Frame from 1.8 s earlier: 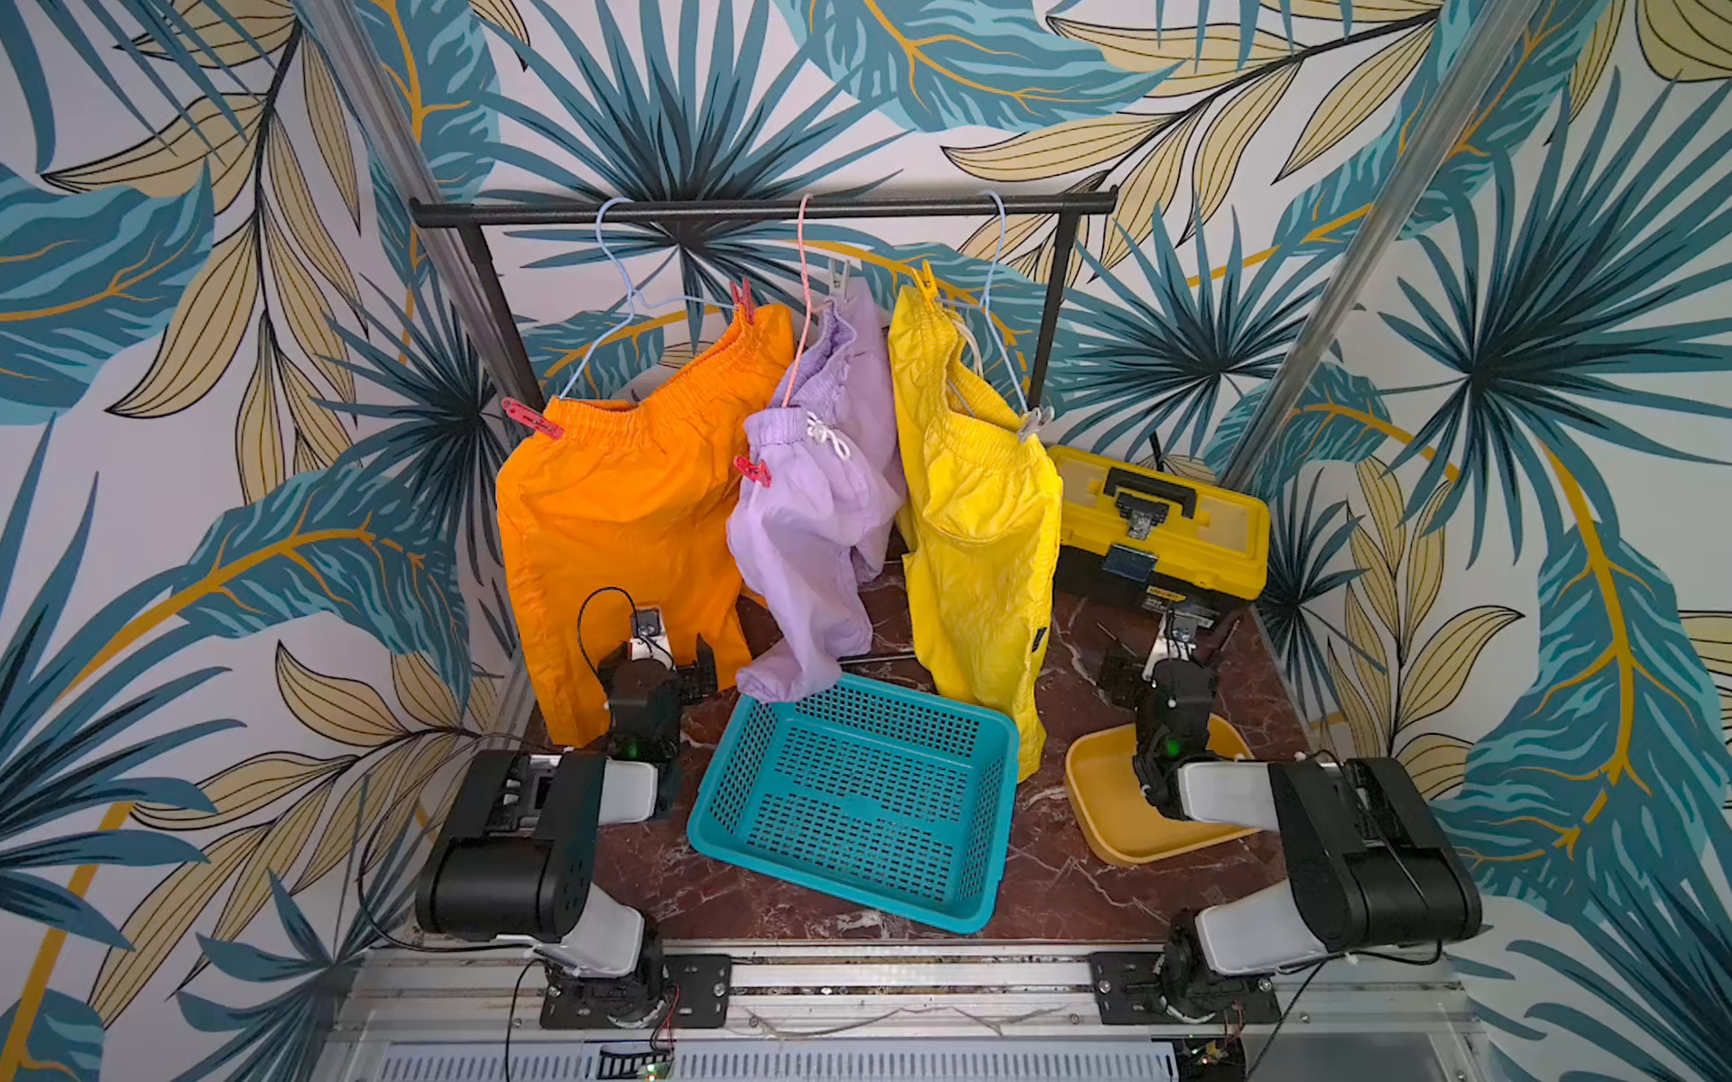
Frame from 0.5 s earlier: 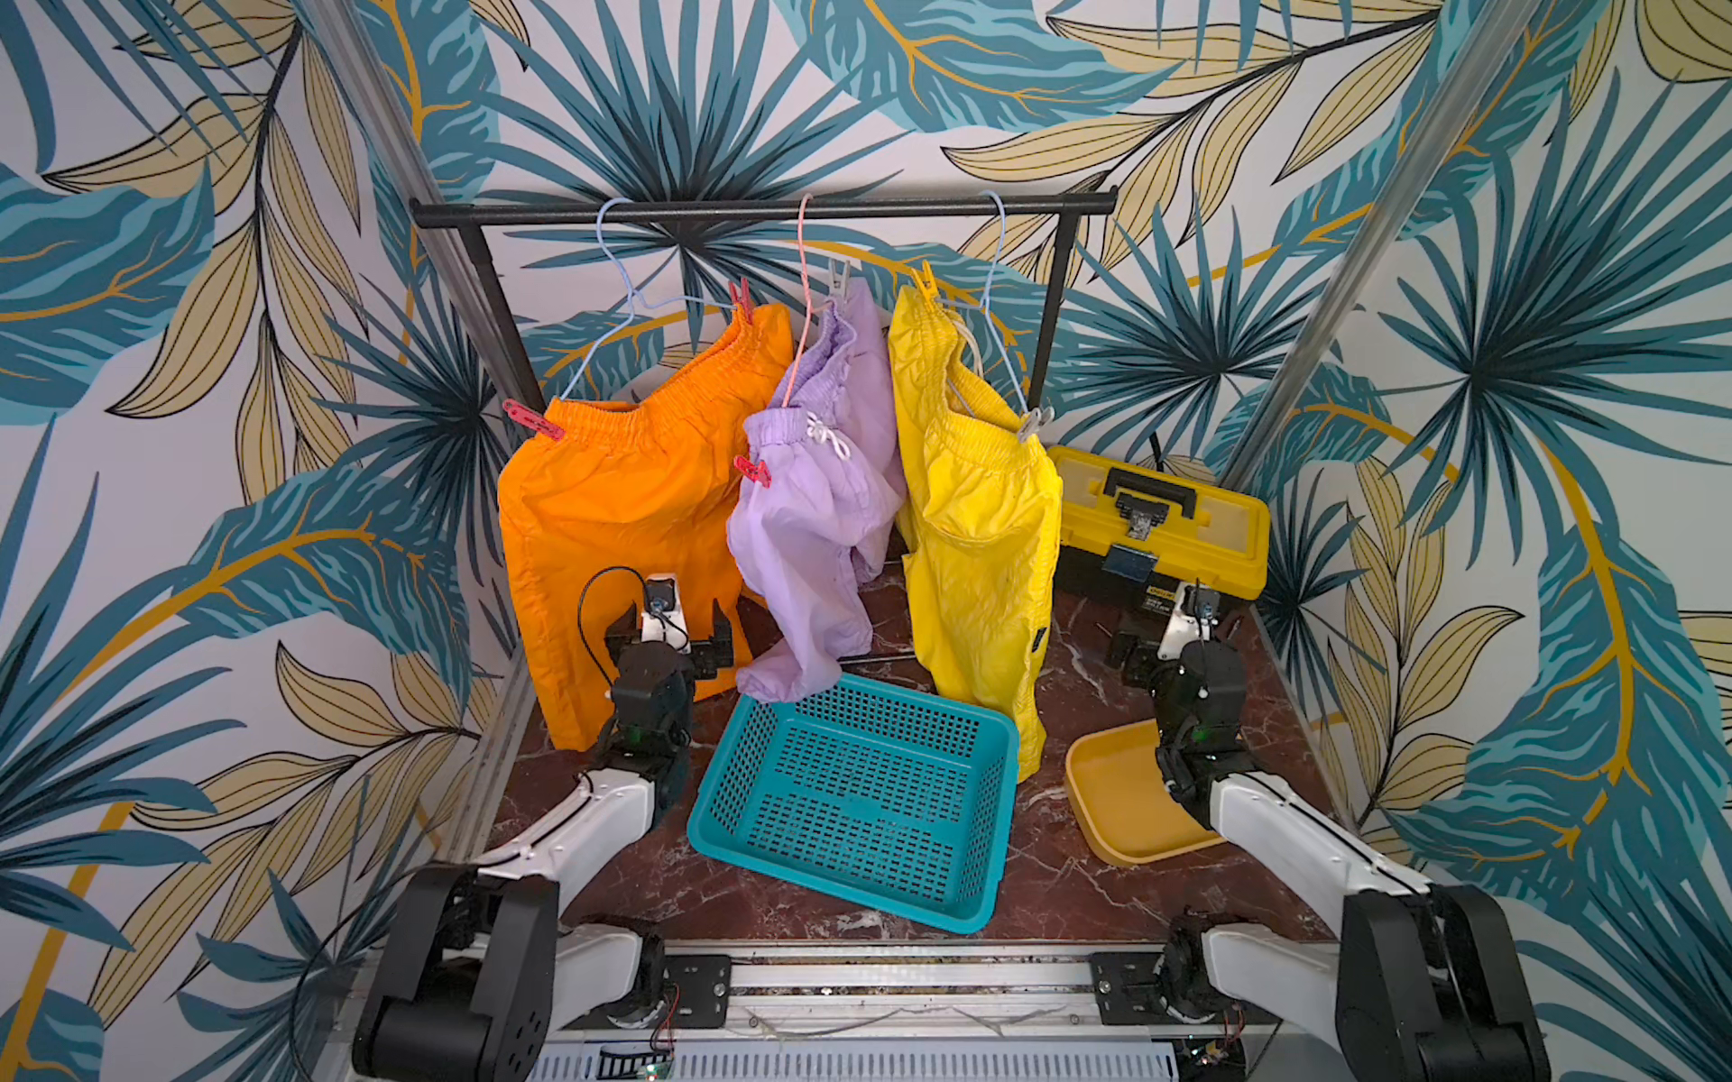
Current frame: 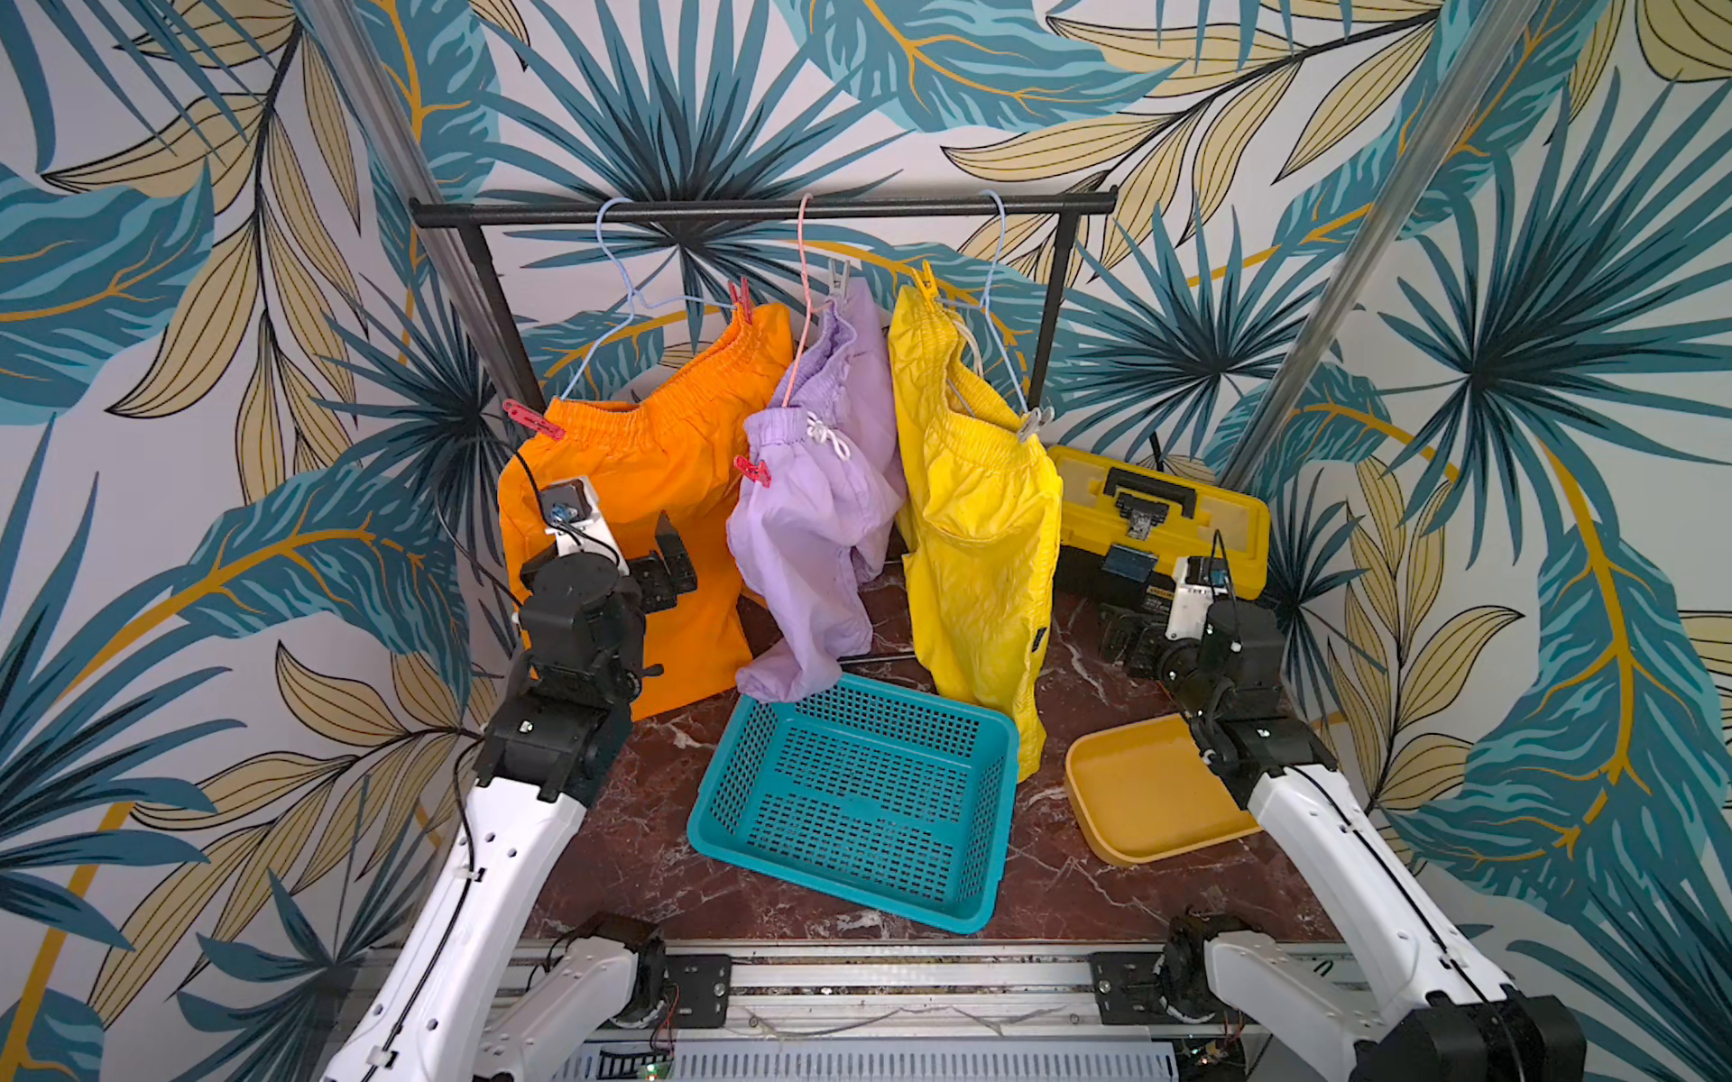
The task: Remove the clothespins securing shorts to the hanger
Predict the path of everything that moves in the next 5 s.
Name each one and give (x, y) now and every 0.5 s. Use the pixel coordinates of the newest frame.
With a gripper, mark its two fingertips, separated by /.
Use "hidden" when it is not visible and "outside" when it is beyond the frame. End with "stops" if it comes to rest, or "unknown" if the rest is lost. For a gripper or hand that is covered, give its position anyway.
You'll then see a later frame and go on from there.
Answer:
lavender shorts: (815, 495) (815, 495) (815, 495) (815, 495) (823, 492) (823, 492) (824, 491) (816, 494) (793, 484) (766, 530) (755, 552)
pink wire hanger: (801, 341) (801, 341) (801, 341) (804, 341) (809, 335) (809, 333) (811, 333) (806, 339) (774, 319) (731, 384) (712, 411)
gray clothespin: (836, 281) (836, 281) (836, 281) (836, 281) (844, 276) (844, 276) (858, 274) (860, 277) (844, 249) (828, 300) (844, 325)
red clothespin: (752, 468) (752, 468) (752, 468) (755, 468) (766, 460) (768, 458) (763, 455) (745, 468) (696, 479) (614, 560) (566, 590)
robot's left gripper: (569, 537)/(661, 516) (595, 381)/(696, 370) (722, 380)/(805, 379) (771, 340)/(851, 346) (788, 321)/(842, 327) (797, 300)/(834, 307) (819, 301)/(823, 302) (818, 308)/(821, 309) (782, 286)/(786, 288) (737, 350)/(741, 353) (727, 375)/(731, 379)
robot's right gripper: (1101, 610)/(1170, 614) (1104, 609)/(1169, 611) (1095, 604)/(1147, 597) (1083, 608)/(1131, 596) (1068, 604)/(1117, 593) (1062, 600)/(1112, 589) (1060, 600)/(1110, 589) (1063, 601)/(1113, 589) (1060, 614)/(1112, 596) (1076, 610)/(1128, 574) (1065, 623)/(1112, 590)

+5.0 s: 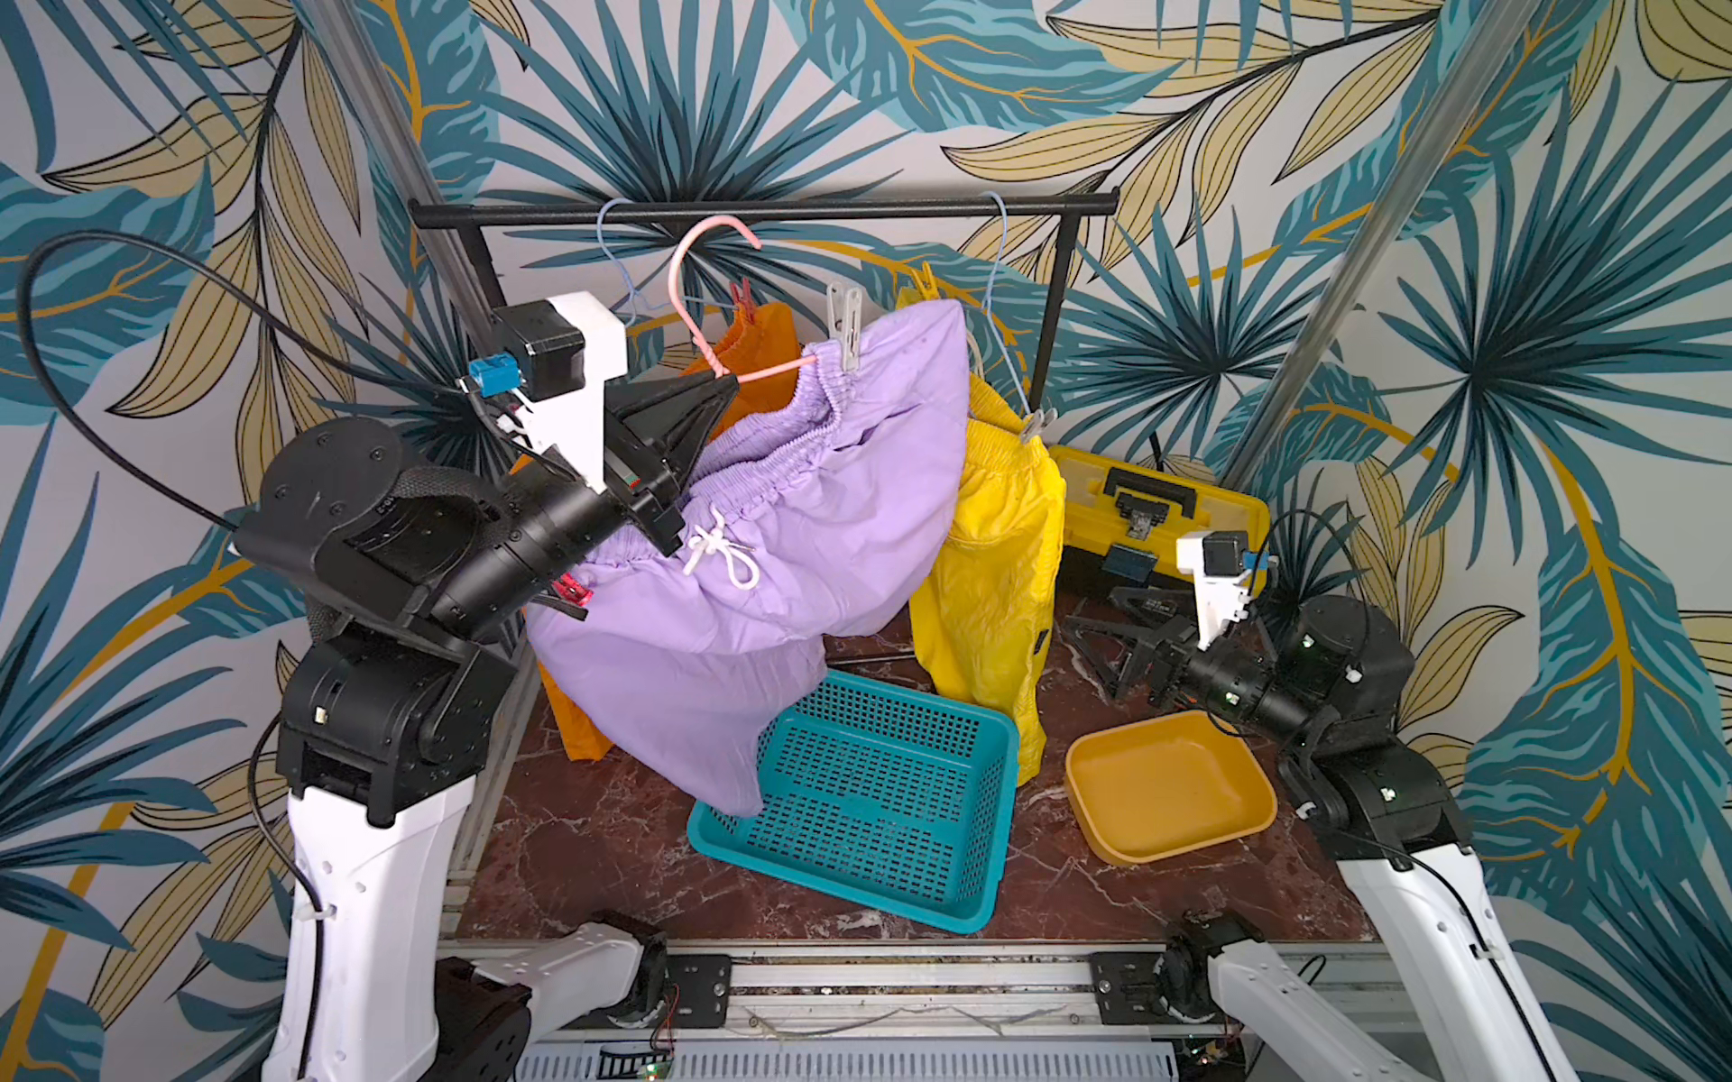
lavender shorts: (755, 552) (776, 607) (795, 667) (805, 736) (816, 776) (821, 798) stops
pink wire hanger: (712, 411) (731, 453) (758, 507) (810, 602) (834, 655) (847, 684) stops
gray clothespin: (844, 325) (885, 385) (922, 461) (939, 593) (941, 654) (943, 694) (946, 709) (947, 708) (947, 707) (945, 711) (962, 698)
red clothespin: (566, 590) (558, 612) (567, 636) (637, 669) (681, 695) (702, 710) stops
robot's left gripper: (727, 375)/(731, 379) (711, 417)/(715, 423) (792, 478)/(794, 483) (832, 597)/(833, 601) (856, 658)/(856, 661) (867, 672)/(867, 675) stops
robot's right gripper: (1065, 623)/(1112, 590) (1062, 630)/(1109, 599) (1068, 630)/(1116, 599) (1063, 644)/(1103, 606) (992, 687)/(1011, 645) (963, 686)/(971, 658) (952, 689)/(952, 668) (953, 698)/(951, 678) (952, 703)/(952, 693) (953, 694)/(953, 693) (977, 685)/(977, 684)

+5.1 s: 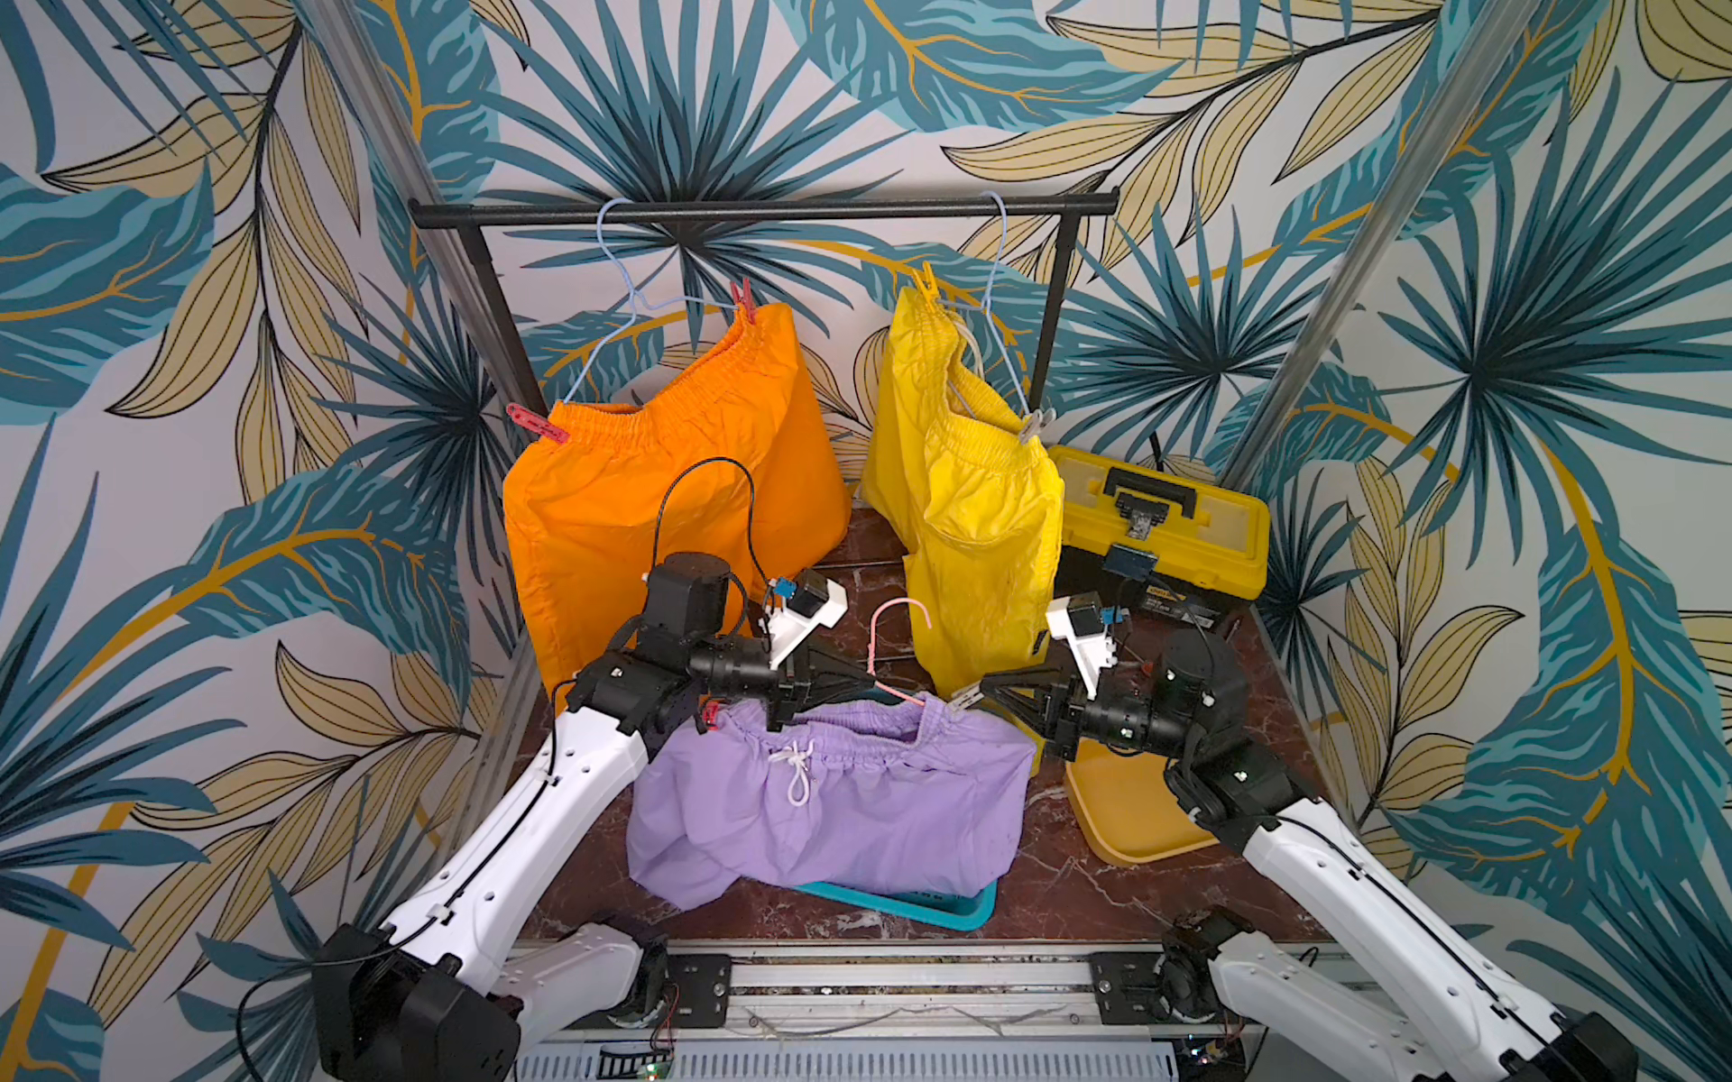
pink wire hanger: (850, 692) (850, 690) (847, 676) (850, 674) (852, 671) (868, 679) (879, 678) (883, 681) (885, 688) (887, 700) (899, 730)
gray clothespin: (966, 695) (1031, 676) hidden hidden hidden (1126, 771) (1126, 771) hidden hidden hidden hidden
red clothespin: (706, 714) (706, 714) (706, 714) (712, 714) (717, 714) (733, 712) (744, 707) hidden hidden hidden (752, 736)
robot's left gripper: (873, 677)/(874, 680) (871, 673)/(872, 676) (870, 658)/(871, 661) (872, 655)/(873, 657) (876, 653)/(877, 655) (887, 660)/(888, 663) (905, 662)/(906, 665) (915, 672)/(915, 674) (891, 626)/(915, 694) (765, 605)/(833, 656) (754, 674)/(807, 736)
robot's right gripper: (984, 682)/(984, 680) (1050, 666)/(1051, 665) (1141, 717)/(1143, 717) (1143, 755)/(1145, 755) (1126, 744)/(1171, 754) (1065, 696)/(1106, 695) (937, 694)/(959, 663) (886, 695)/(894, 676) (892, 686)/(892, 685) (900, 703)/(900, 701) (908, 735)/(908, 734)

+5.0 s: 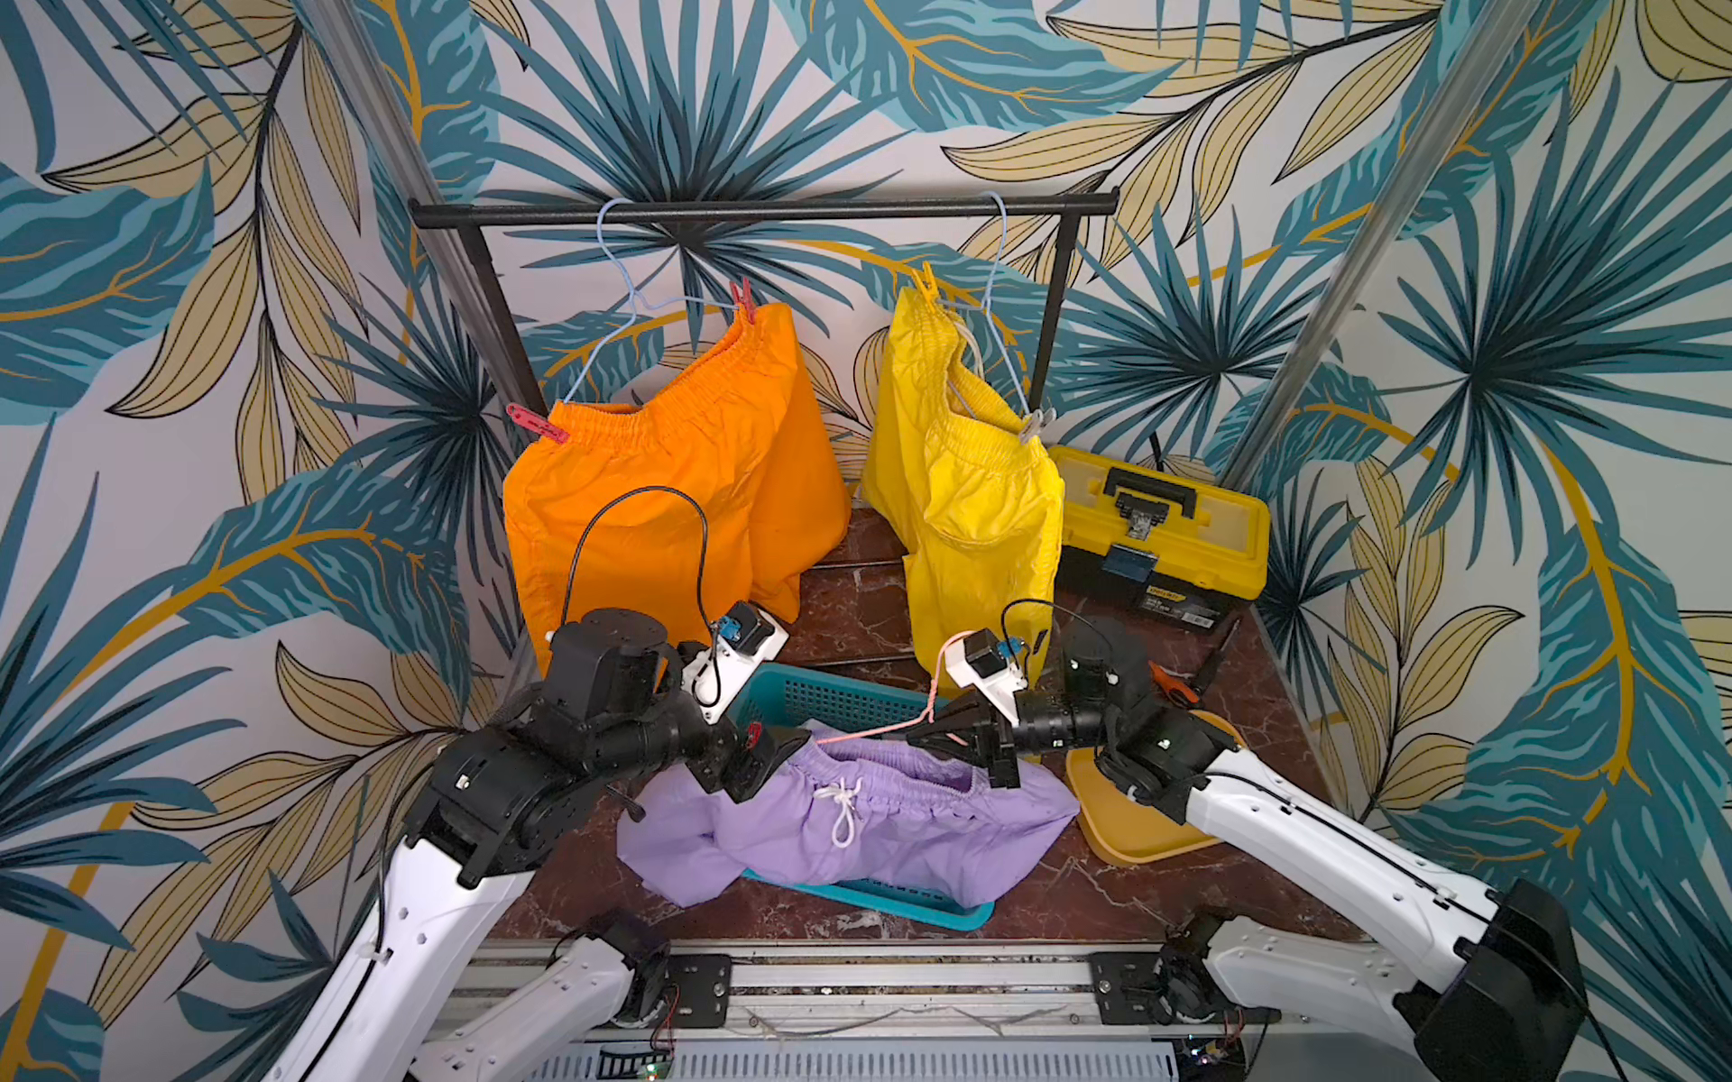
red clothespin: (752, 736) (768, 738) (768, 744) (772, 762) (772, 768) (768, 743) (780, 731) (795, 733) (797, 729) (809, 723) (907, 733)
robot's left gripper: (754, 674)/(807, 736) (767, 707)/(801, 764) (778, 721)/(802, 762) (786, 741)/(788, 745) (787, 739)/(789, 743) (780, 711)/(782, 714) (795, 702)/(797, 706) (807, 705)/(809, 708) (802, 701)/(805, 704) (813, 692)/(815, 695) (883, 689)/(885, 692)
robot's right gripper: (908, 735)/(908, 734) (921, 730)/(921, 728) (922, 733)/(922, 731) (922, 733)/(922, 732) (923, 734)/(922, 733) (919, 730)/(919, 728) (876, 723)/(876, 723) (857, 741)/(865, 726) (873, 739)/(908, 694) (897, 712)/(940, 667) (1040, 658)/(1108, 617)

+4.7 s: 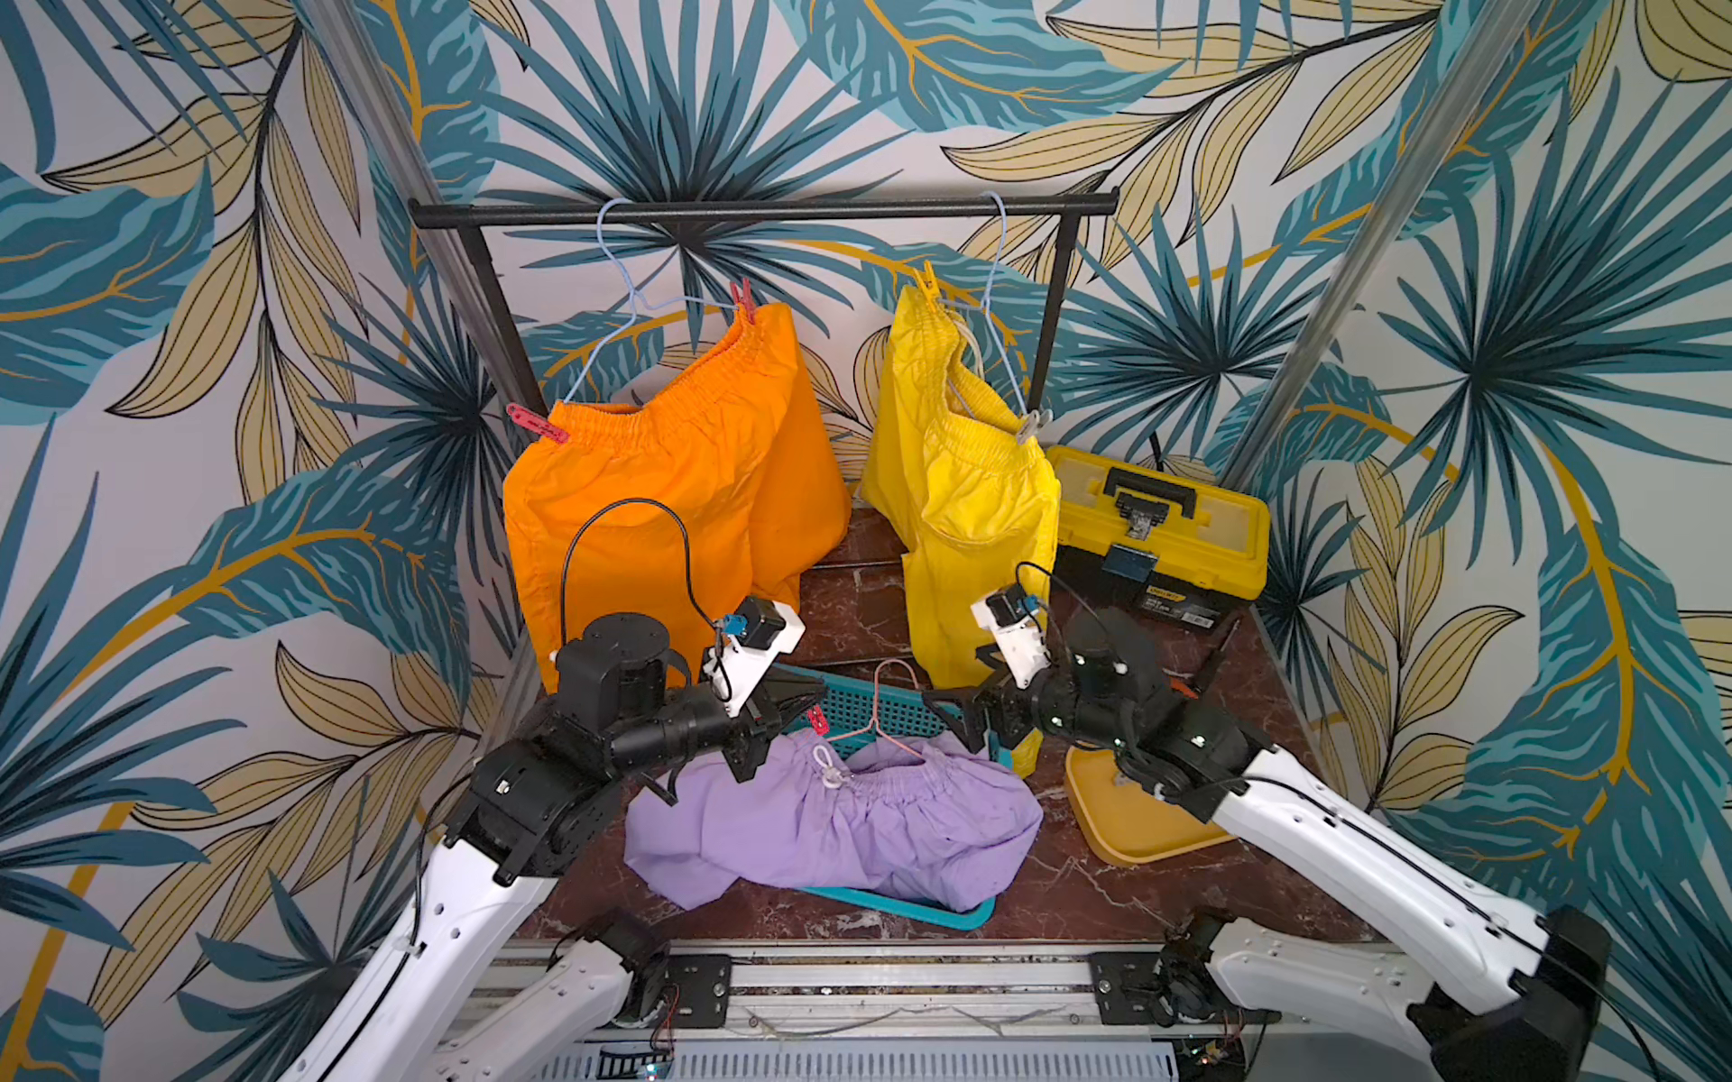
red clothespin: (817, 720) (966, 742) (1082, 759) (1148, 770) (1142, 798) stops
robot's left gripper: (825, 686)/(827, 689) (955, 713)/(957, 716) (1127, 728)/(1128, 731) (1170, 746)/(1172, 749) (1157, 725)/(1197, 779) (1162, 707)/(1207, 793) (933, 651)/(996, 744) (700, 649)/(785, 688) (703, 660)/(790, 697) (689, 651)/(770, 660) (701, 658)/(776, 657)
robot's right gripper: (927, 697)/(976, 650) (1097, 645)/(1176, 618) (1183, 650)/(1270, 642) (1209, 665)/(1296, 660) (1207, 667)/(1295, 662) (1214, 666)/(1306, 663) (1006, 671)/(1077, 635) (882, 692)/(928, 652) (859, 735)/(895, 705) (855, 744)/(870, 732) (866, 719)/(867, 718)

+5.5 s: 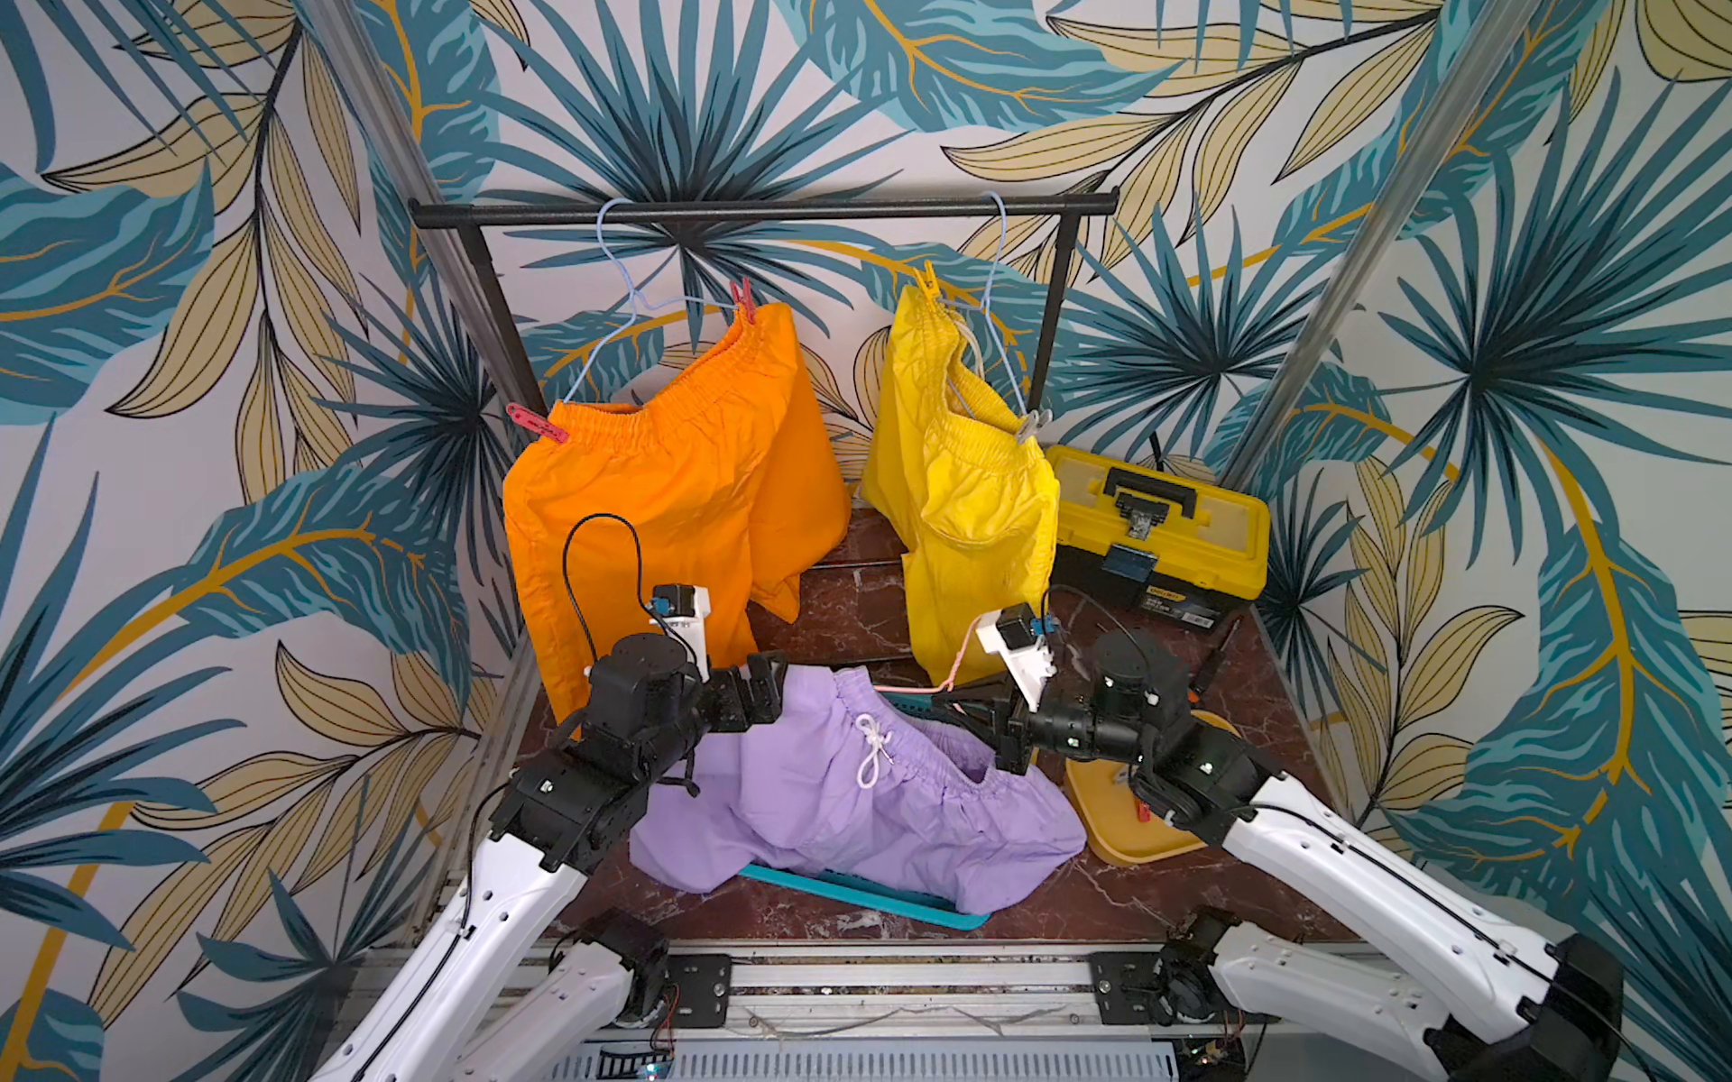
pink wire hanger: (915, 698) (921, 699) (926, 701) (931, 700) (932, 692) (934, 693) (932, 693) (907, 677) (910, 687) (922, 705) (953, 717)
robot's left gripper: (710, 659)/(784, 655) (732, 665)/(801, 675) (719, 695)/(789, 704) (738, 694)/(801, 712) (782, 718)/(786, 720) (782, 705)/(786, 708) (781, 706)/(785, 708) (773, 703)/(778, 705) (776, 717)/(779, 719) stops
robot's right gripper: (933, 699)/(934, 698) (947, 699)/(948, 697) (947, 702)/(948, 700) (952, 703)/(952, 702) (951, 690)/(952, 688) (970, 690)/(971, 689) (969, 696)/(970, 695) (928, 692)/(944, 667) (906, 689)/(917, 675) (933, 686)/(935, 685) (963, 690)/(965, 689)

